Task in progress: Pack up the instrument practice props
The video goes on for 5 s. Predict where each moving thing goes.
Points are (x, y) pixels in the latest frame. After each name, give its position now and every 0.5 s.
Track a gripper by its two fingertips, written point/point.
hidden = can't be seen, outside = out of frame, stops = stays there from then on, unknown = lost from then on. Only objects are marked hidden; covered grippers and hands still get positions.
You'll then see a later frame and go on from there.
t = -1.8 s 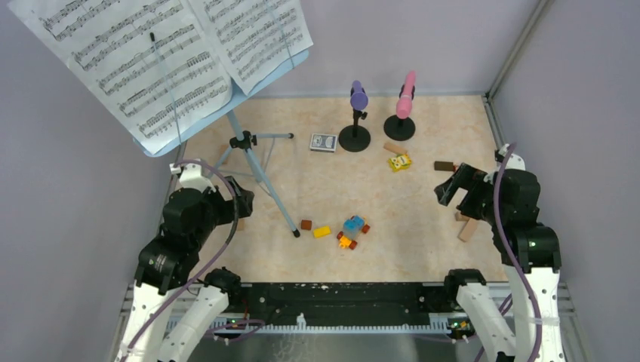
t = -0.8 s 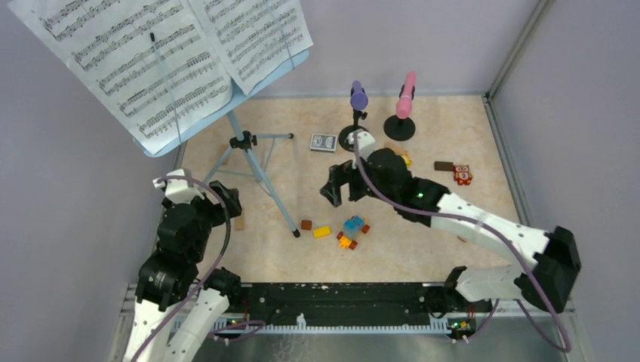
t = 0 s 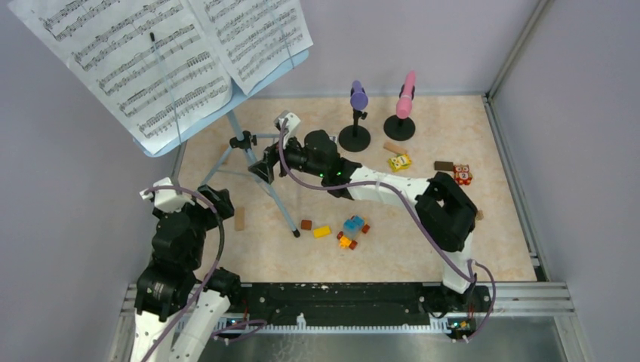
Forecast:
light blue music stand: (195, 82) (195, 82) (193, 80) (227, 78) (307, 76) (236, 88) (222, 97) (228, 106) (275, 102) (318, 94) (340, 78)
sheet music page: (250, 32) (250, 32) (251, 33) (292, 36) (390, 38) (319, 38) (296, 45) (302, 53) (355, 61) (401, 61) (418, 48)
sheet music page: (135, 58) (135, 58) (132, 56) (175, 58) (287, 63) (204, 68) (168, 76) (172, 84) (223, 84) (269, 78) (295, 61)
playing card box: (323, 142) (323, 142) (323, 142) (325, 142) (329, 142) (331, 143) (333, 147) (335, 150) stops
robot's right gripper: (249, 169)/(264, 153) (242, 162)/(257, 151) (236, 154)/(245, 147) (254, 154)/(265, 147) (290, 152)/(291, 152) (273, 163)/(276, 162) (271, 174)/(273, 173) (276, 186)/(278, 186) (299, 189)/(302, 188) (327, 186)/(330, 186) (347, 167)/(350, 167)

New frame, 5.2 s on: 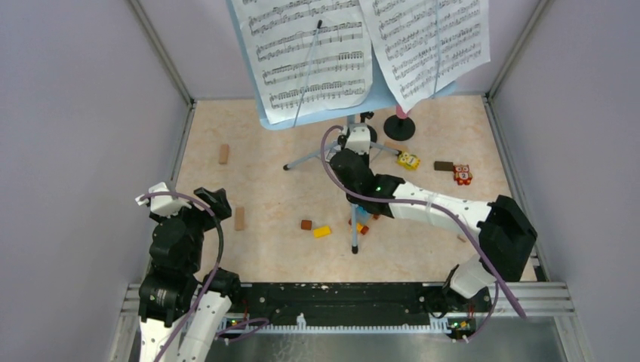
sheet music page: (308, 54) (300, 42) (305, 45) stops
robot's left gripper: (193, 201)/(222, 188) (193, 201)/(222, 188) (195, 200)/(225, 188) (213, 166)/(245, 169) (282, 106)/(309, 129) (352, 79)/(387, 106) (350, 44)/(390, 56) (345, 12)/(376, 10) outside outside outside
robot's right gripper: (351, 157)/(353, 157) (343, 143)/(347, 143) (344, 169)/(363, 166) (352, 192)/(369, 182) (354, 180)/(366, 165) (415, 76)/(440, 62) (418, 39)/(452, 33) (414, 64)/(442, 59) (415, 71)/(442, 67) (417, 76)/(443, 71) (422, 77)/(446, 73)

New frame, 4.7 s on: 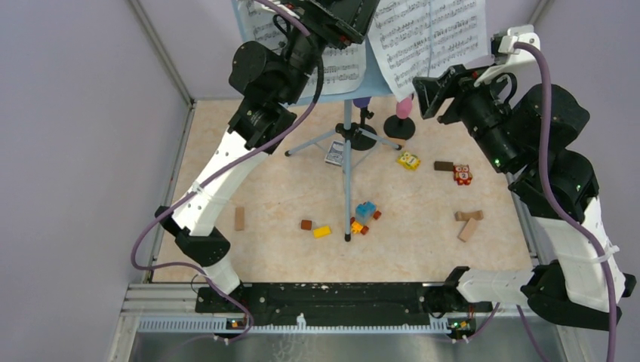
sheet music page: (424, 39) (427, 40) (428, 40) (428, 40) (428, 40) (426, 40) (425, 40) (425, 40) (425, 40) (417, 42) (349, 50)
robot's left gripper: outside outside (384, 14)/(403, 16) (392, 21)/(415, 24) (406, 30)/(413, 31) (407, 31)/(407, 31) (408, 32)/(408, 32) (409, 34)/(409, 34) (409, 35)/(409, 35) (404, 37)/(404, 37) (330, 42)/(330, 42)
robot's right gripper: (417, 77)/(442, 72) (423, 79)/(447, 75) (423, 81)/(444, 78) (424, 81)/(443, 78) (428, 83)/(443, 80) (423, 48)/(453, 44) (415, 44)/(438, 41) (427, 27)/(433, 26) (433, 31)/(433, 31) stops

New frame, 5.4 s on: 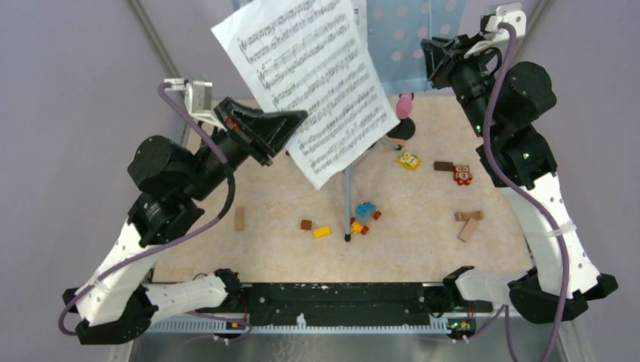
sheet music page: (307, 83) (310, 141) (313, 199) (279, 179) (274, 177) (273, 182) stops
robot's left gripper: (306, 110)/(306, 110) (299, 193)/(299, 193) (301, 209)/(301, 209) (266, 182)/(266, 182) (253, 174)/(254, 174) (238, 182)/(252, 175) (228, 174)/(251, 164) (203, 146)/(231, 138) (204, 94)/(231, 93) (223, 41)/(244, 63) (237, 28)/(254, 62)
robot's right gripper: (424, 39)/(430, 38) (424, 68)/(439, 64) (420, 120)/(433, 117) (406, 147)/(418, 145) (400, 161)/(414, 159) (428, 130)/(441, 134) (547, 86)/(525, 90) (528, 76)/(499, 85) (572, 77)/(533, 83) (593, 80)/(553, 83) (563, 99)/(545, 102)

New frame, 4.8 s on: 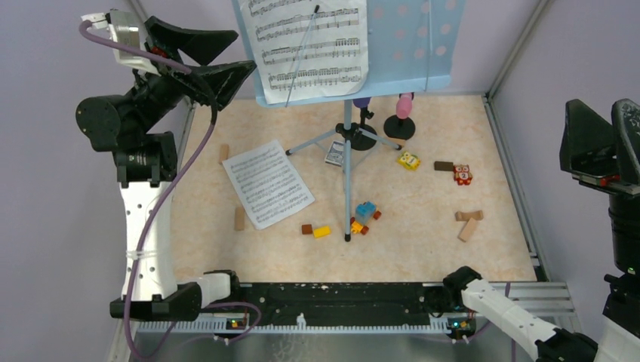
robot's left gripper: (235, 32)/(253, 61) (238, 22)/(255, 59) (226, 3)/(251, 40) outside/(254, 25) (264, 5)/(276, 26) (270, 16)/(275, 22) (271, 21)/(271, 21) stops
robot's right gripper: (612, 96)/(571, 96) (471, 112)/(477, 114) (460, 126)/(469, 126) (463, 137)/(472, 136) (460, 141)/(469, 140) (428, 136)/(440, 132) (391, 114)/(401, 110) (353, 81)/(362, 78) (319, 58)/(331, 60) (298, 50)/(310, 53) (295, 46)/(299, 47)

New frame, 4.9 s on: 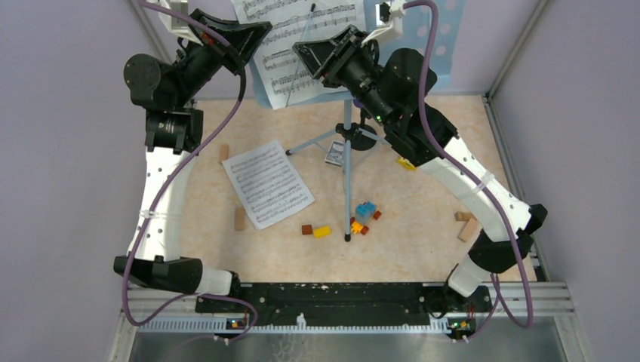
sheet music page: (306, 45) (305, 45) (291, 43) (256, 78) (221, 113) (221, 137) (256, 148) (265, 171) (269, 184) stops
robot's left gripper: (268, 21)/(268, 21) (268, 21)/(268, 21) (254, 18)/(254, 18) (177, 52)/(177, 52) (191, 119)/(191, 119) (219, 137)/(219, 137) (251, 145)/(251, 145) (250, 174)/(250, 174) (247, 181)/(248, 180) (232, 178)/(249, 166) (242, 172)/(263, 165)
robot's right gripper: (295, 45)/(300, 47) (287, 47)/(289, 47) (293, 51)/(293, 51) (294, 50)/(294, 50) (298, 56)/(307, 54) (352, 105)/(362, 99) (379, 157)/(389, 152) (379, 181)/(388, 177) (379, 188)/(389, 184) (385, 195)/(398, 191) (370, 205)/(387, 202)

